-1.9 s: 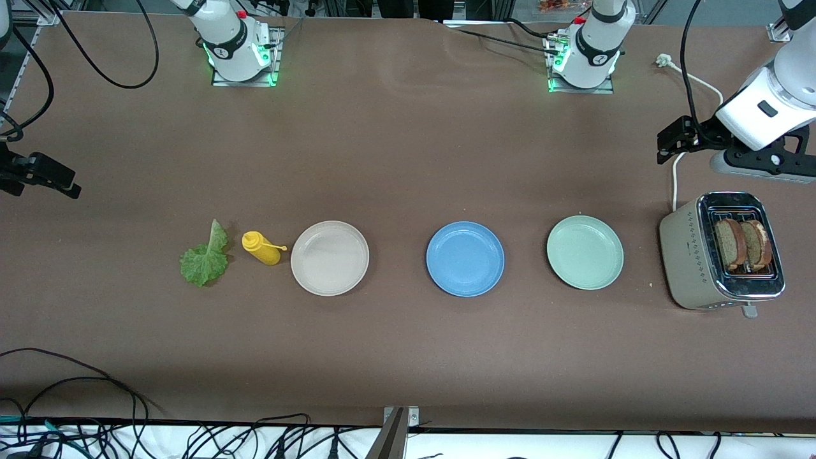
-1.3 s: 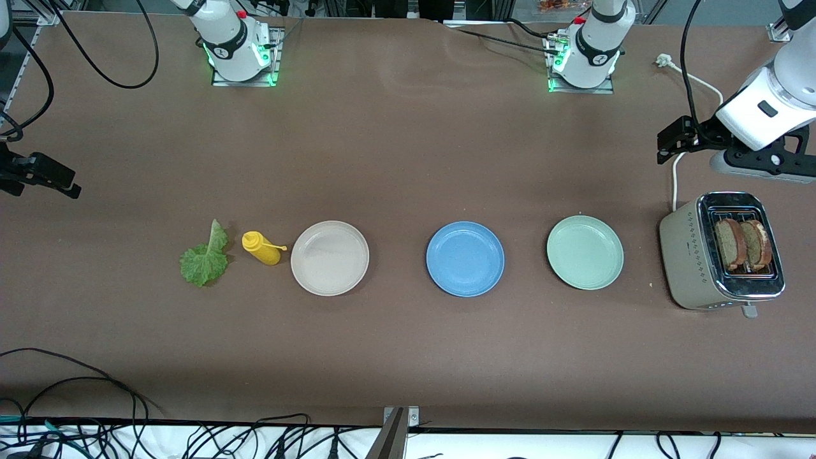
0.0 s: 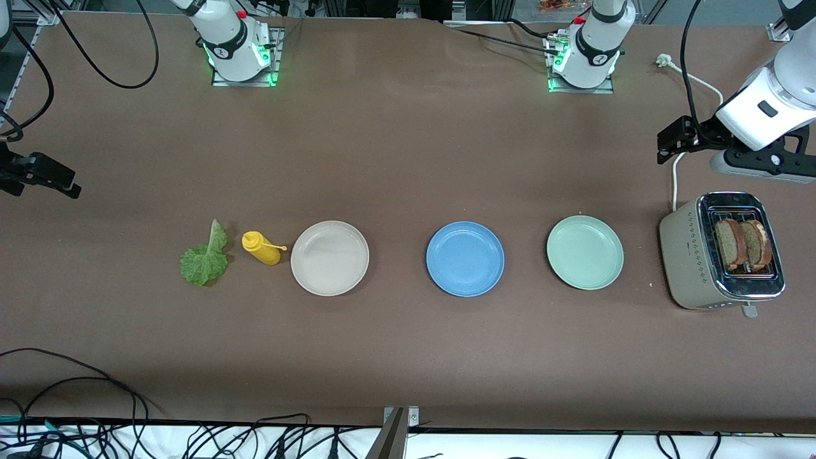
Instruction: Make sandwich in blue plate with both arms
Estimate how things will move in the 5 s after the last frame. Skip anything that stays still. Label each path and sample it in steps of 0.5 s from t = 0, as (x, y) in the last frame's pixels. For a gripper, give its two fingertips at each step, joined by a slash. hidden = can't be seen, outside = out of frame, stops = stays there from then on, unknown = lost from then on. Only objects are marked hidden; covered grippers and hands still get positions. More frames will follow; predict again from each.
robot's left gripper: (661, 159)/(713, 166) (661, 159)/(713, 166) (661, 159)/(713, 166) (661, 159)/(713, 166) (661, 159)/(713, 166) (661, 159)/(713, 166) (660, 159)/(712, 166) (668, 164)/(719, 170) (691, 191)/(738, 191) (708, 222)/(753, 225) (716, 235)/(752, 239)

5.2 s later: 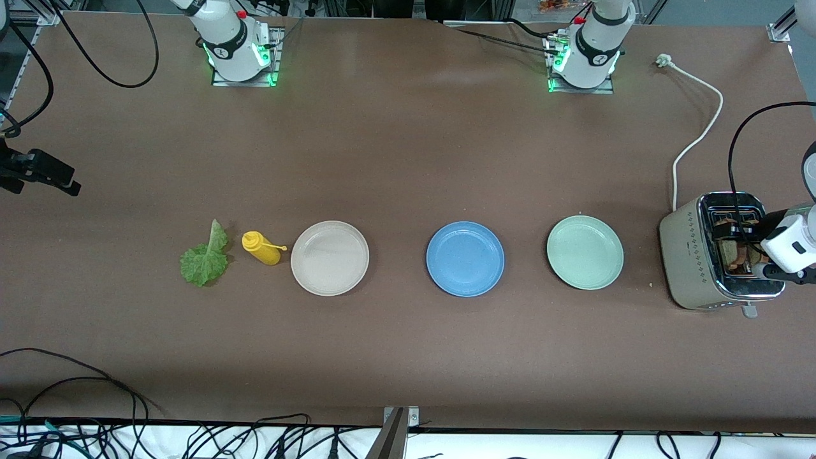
bread slice: (727, 245) (728, 244) (735, 239) (742, 222) (654, 217) (542, 223) (481, 243) (465, 254) (465, 252) (461, 252) (466, 258)
robot's left gripper: (714, 236)/(744, 239) (727, 238)/(733, 239) (742, 236)/(746, 236) (762, 210)/(766, 211) (681, 206)/(685, 207) (547, 212)/(551, 214) (493, 243)/(495, 244) (478, 251)/(480, 253) (481, 249)/(482, 250) (478, 249)/(481, 251) (495, 251)/(509, 265)

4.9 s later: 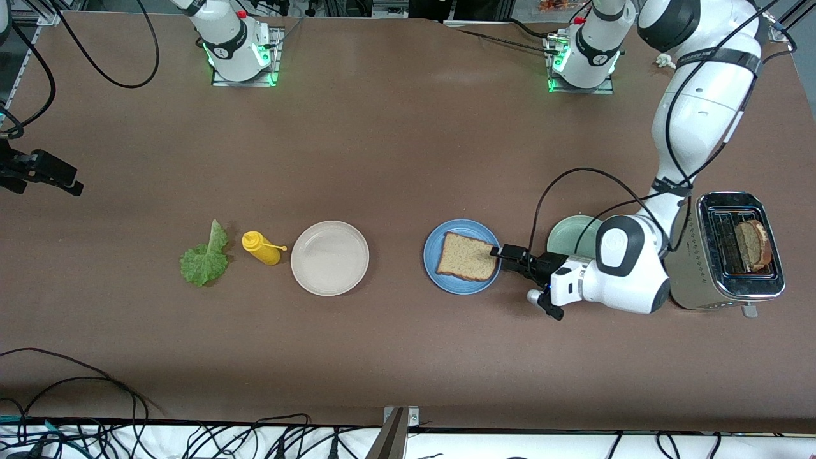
robot's left gripper: (491, 251)/(504, 263) (520, 253)/(543, 273) (560, 255)/(593, 273) (612, 209)/(658, 226) (644, 189)/(696, 201) (649, 164)/(699, 174) (643, 159)/(693, 170) (645, 160)/(694, 170) stops
robot's right gripper: (26, 189)/(78, 191) (48, 195)/(100, 192) (94, 220)/(142, 215) (124, 255)/(168, 250) (151, 269)/(190, 265) (168, 259)/(203, 255) (177, 253)/(211, 250) (176, 259)/(210, 255) (185, 262)/(209, 258) stops

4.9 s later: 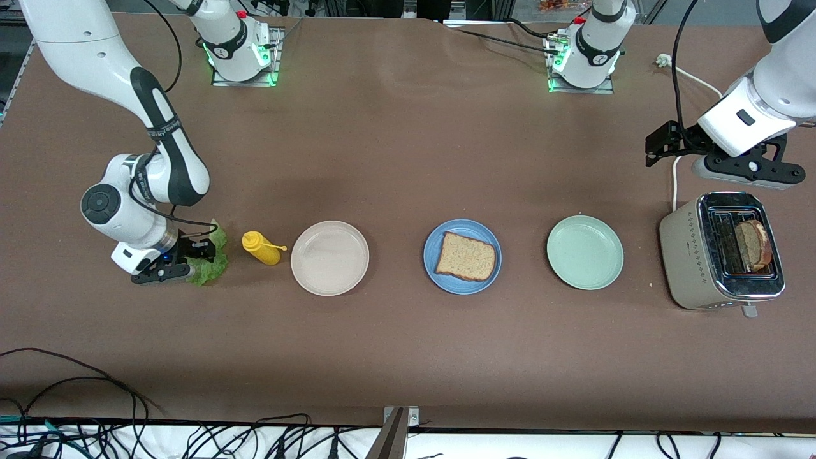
green lettuce leaf: (207, 258) (209, 259) (210, 256) (209, 238) (208, 221) (227, 202) (291, 186) (369, 186) (424, 208) (452, 227) (466, 239)
robot's right gripper: (186, 263)/(209, 259) (197, 263)/(201, 262) (199, 264)/(200, 263) (196, 250)/(197, 250) (192, 225)/(193, 224) (204, 197)/(205, 197) (268, 181)/(269, 181) (349, 178)/(351, 178) (403, 198)/(405, 198) (441, 214)/(442, 215) (455, 224)/(456, 225)

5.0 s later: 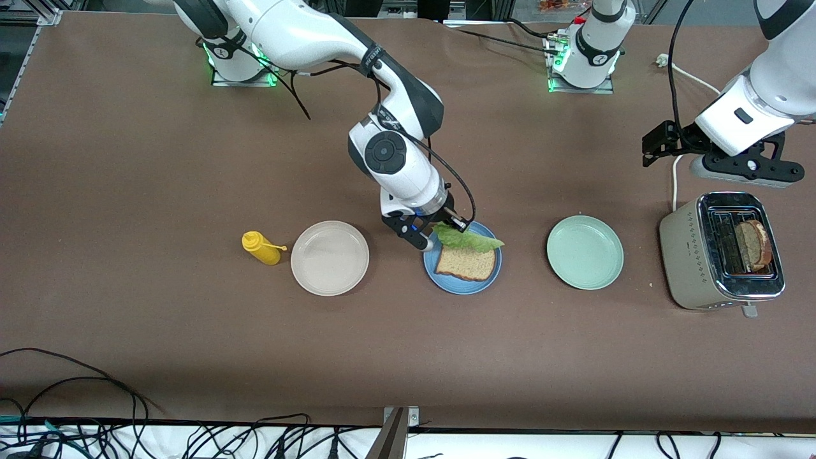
robot's right gripper: (455, 225)/(456, 225) (461, 228)/(461, 229) (462, 231)/(463, 232) (453, 229)/(467, 239) (444, 227)/(472, 242) (393, 225)/(427, 236) (316, 220)/(353, 222) (259, 213)/(297, 206) (221, 230)/(255, 209) (187, 243)/(214, 212) (191, 252)/(205, 217)

